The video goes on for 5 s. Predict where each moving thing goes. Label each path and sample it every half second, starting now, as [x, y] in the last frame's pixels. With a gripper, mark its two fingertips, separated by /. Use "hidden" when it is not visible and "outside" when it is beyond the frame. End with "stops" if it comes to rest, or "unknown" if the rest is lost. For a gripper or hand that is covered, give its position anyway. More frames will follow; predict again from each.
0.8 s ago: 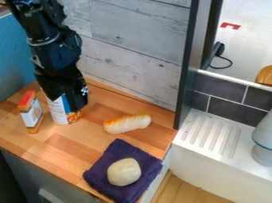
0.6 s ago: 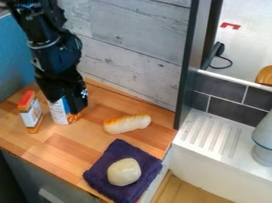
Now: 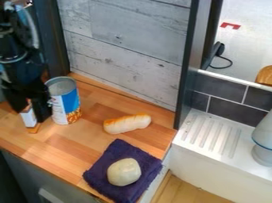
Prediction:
orange and white spice box with red lid: [31, 112] [31, 112] [31, 112] [31, 112] [31, 111] [28, 85] [49, 44] [112, 44] [145, 81] [147, 103] [149, 119]
black robot gripper: [20, 111]/[43, 121] [4, 102]/[28, 113] [7, 105]/[31, 113] [12, 106]/[36, 112] [18, 105]/[34, 110] [18, 77]/[30, 83] [38, 33]/[50, 39] [100, 31]/[111, 36] [136, 71]/[147, 77] [140, 94]/[150, 101] [142, 111]/[151, 118]

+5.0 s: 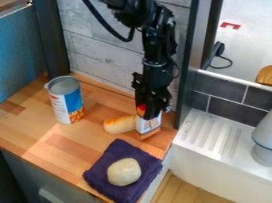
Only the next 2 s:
orange and white spice box with red lid: [149, 119] [146, 121] [144, 121] stops
black robot gripper: [142, 111]/[151, 118] [139, 112]/[148, 120] [133, 117]/[147, 127] [128, 108]/[146, 121] [125, 103]/[146, 118]

